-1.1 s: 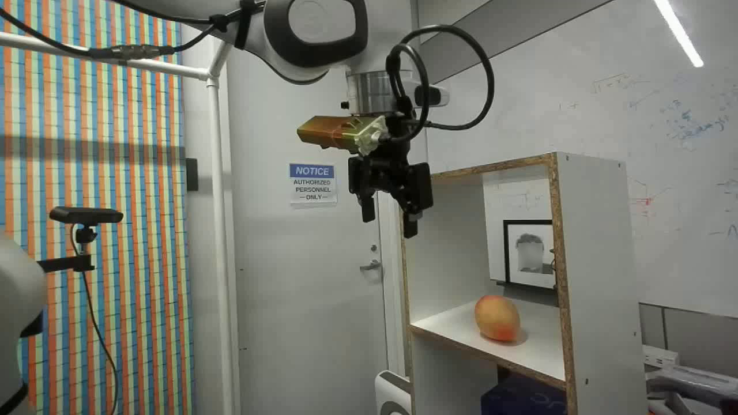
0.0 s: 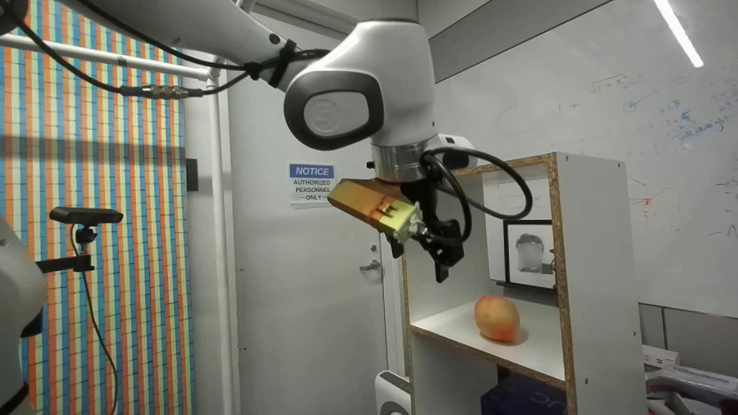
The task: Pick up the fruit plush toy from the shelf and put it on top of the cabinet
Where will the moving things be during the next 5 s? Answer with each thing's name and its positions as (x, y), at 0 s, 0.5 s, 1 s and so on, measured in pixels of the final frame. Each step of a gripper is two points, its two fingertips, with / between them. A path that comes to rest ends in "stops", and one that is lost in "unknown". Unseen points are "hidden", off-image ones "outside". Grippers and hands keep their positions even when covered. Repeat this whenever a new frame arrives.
peach plush toy: (497, 318) (500, 318) (502, 318) (492, 308) (455, 276) (418, 244) (414, 194) (461, 118) (498, 131) (505, 148) (509, 148)
black robot gripper: (398, 257)/(442, 281) (432, 276)/(471, 294) (466, 294)/(501, 307) (477, 296)/(509, 305) (441, 265)/(473, 274) (405, 233)/(437, 243) (402, 184)/(433, 193) (446, 110)/(478, 112) (483, 123)/(514, 125) (489, 132)/(523, 135) (456, 116)/(488, 117)

